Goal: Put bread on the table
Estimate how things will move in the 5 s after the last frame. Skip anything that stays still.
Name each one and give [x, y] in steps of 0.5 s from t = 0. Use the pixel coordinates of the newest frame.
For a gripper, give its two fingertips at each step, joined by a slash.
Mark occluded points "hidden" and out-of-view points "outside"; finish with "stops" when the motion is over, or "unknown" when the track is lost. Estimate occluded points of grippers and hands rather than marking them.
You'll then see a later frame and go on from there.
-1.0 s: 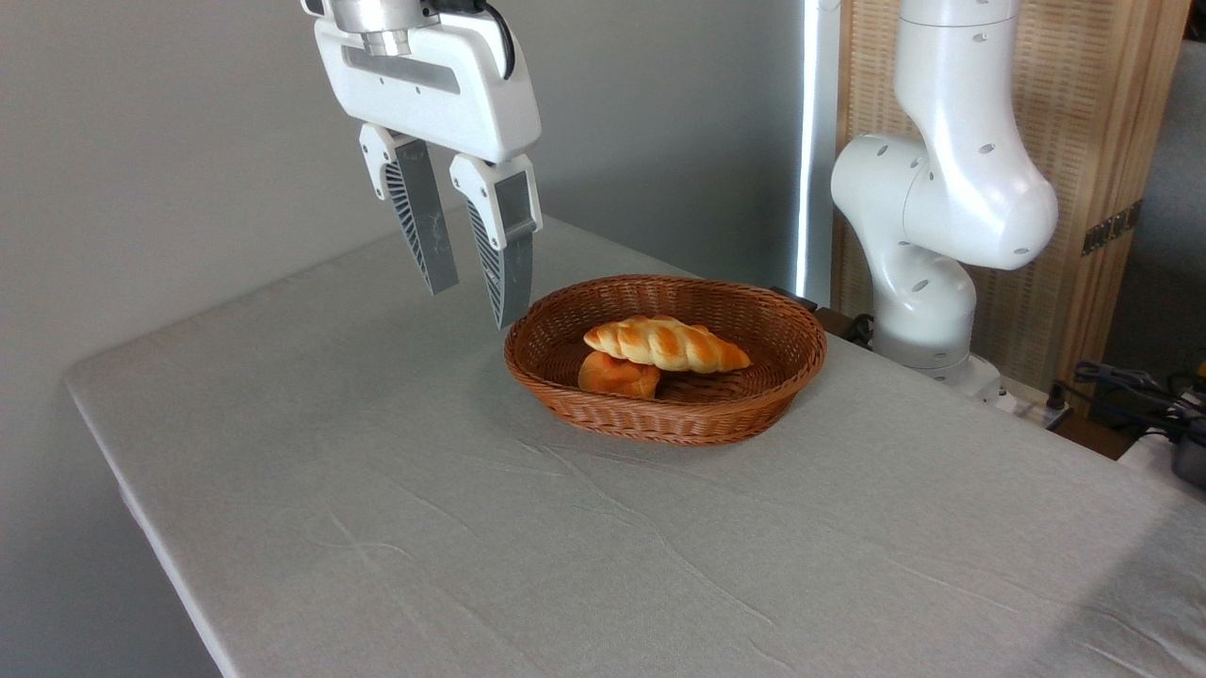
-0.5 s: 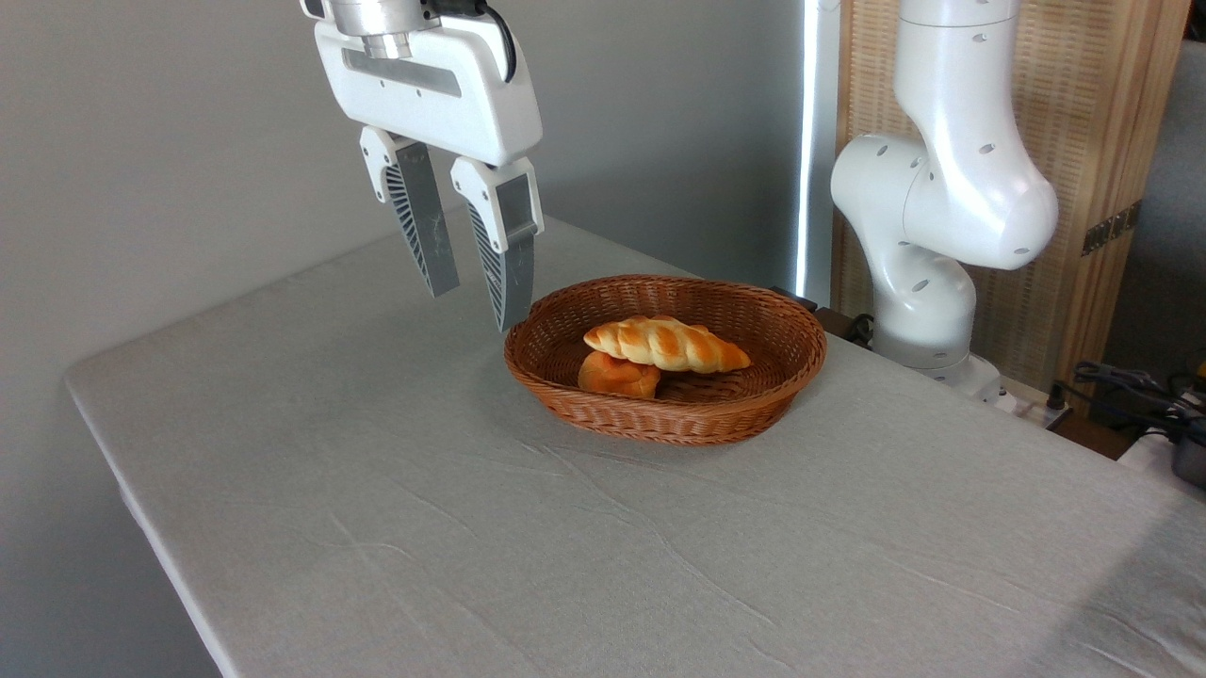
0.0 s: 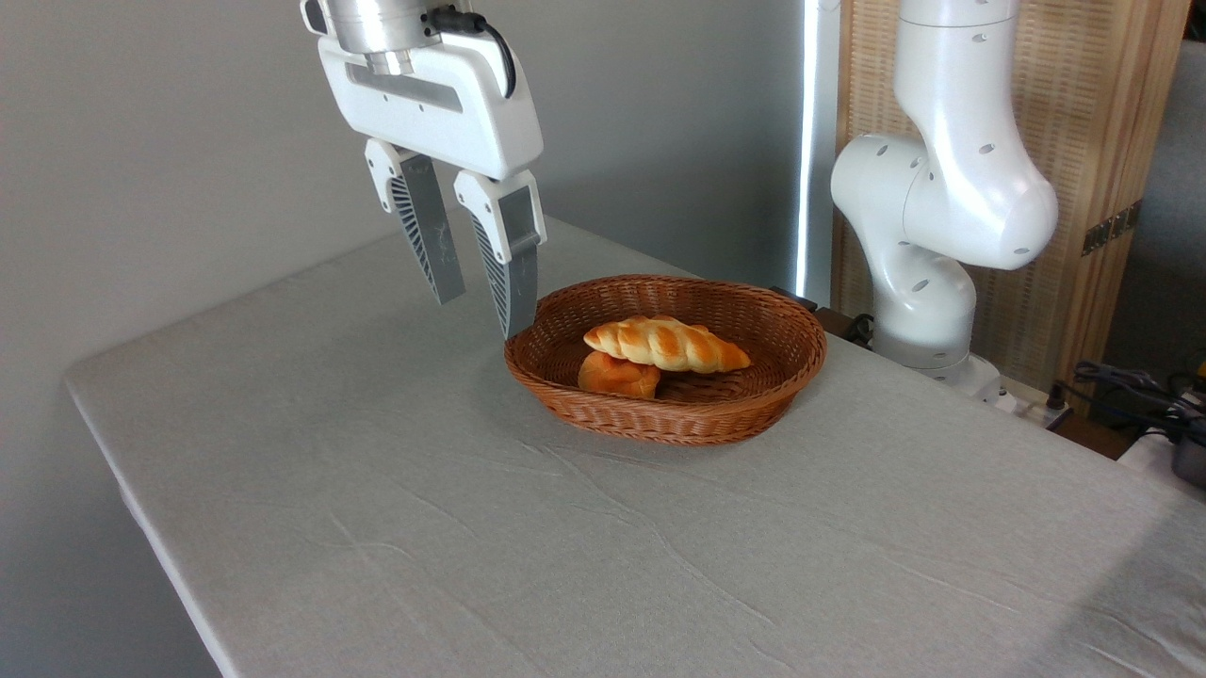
long braided bread loaf: [665, 345] [665, 345] [665, 345] [665, 345] [665, 345] [664, 343] [632, 329] [511, 311] [468, 379] [424, 447] [397, 488]
robot gripper: [443, 303]/[509, 341] [534, 262]/[579, 305] [617, 301]/[657, 342] [645, 328]/[683, 367] [650, 331]/[685, 367] [659, 338]/[683, 362] [623, 317]/[645, 341] [507, 298]/[533, 324] [459, 347]/[494, 380] [411, 396]/[455, 435] [379, 412]/[429, 456]

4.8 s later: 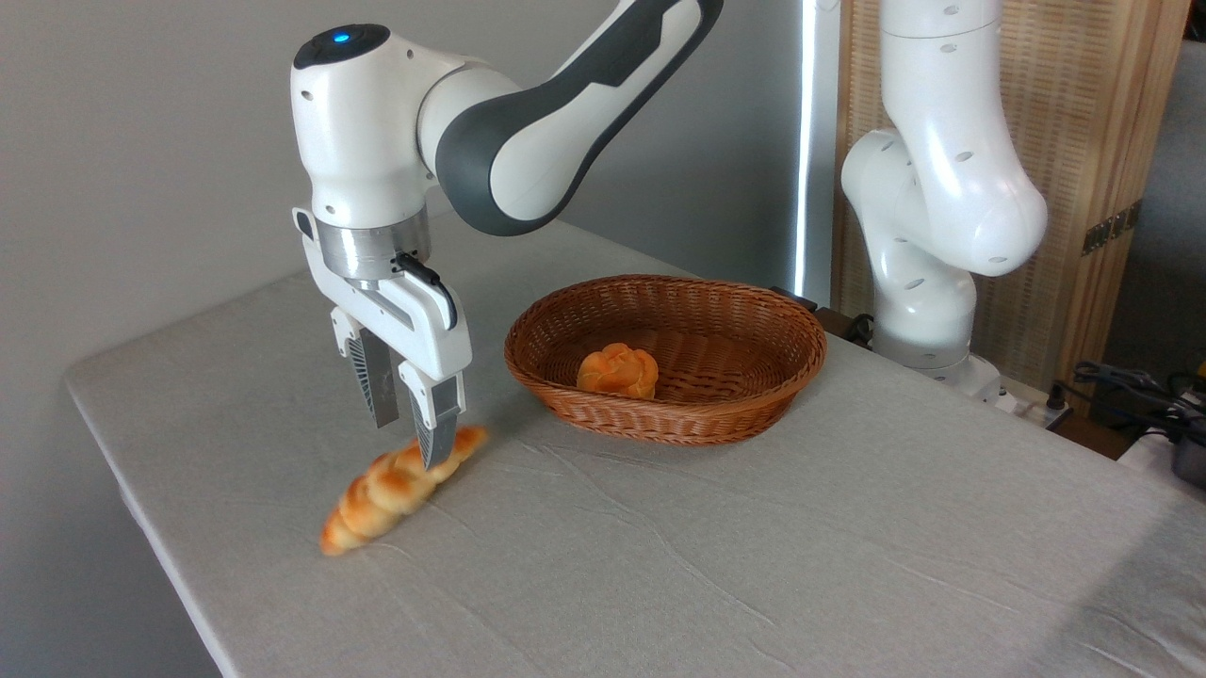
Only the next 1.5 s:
robot gripper: [383, 426]/[432, 469] [373, 392]/[426, 437] [406, 347]/[465, 386] [438, 330]/[504, 367]

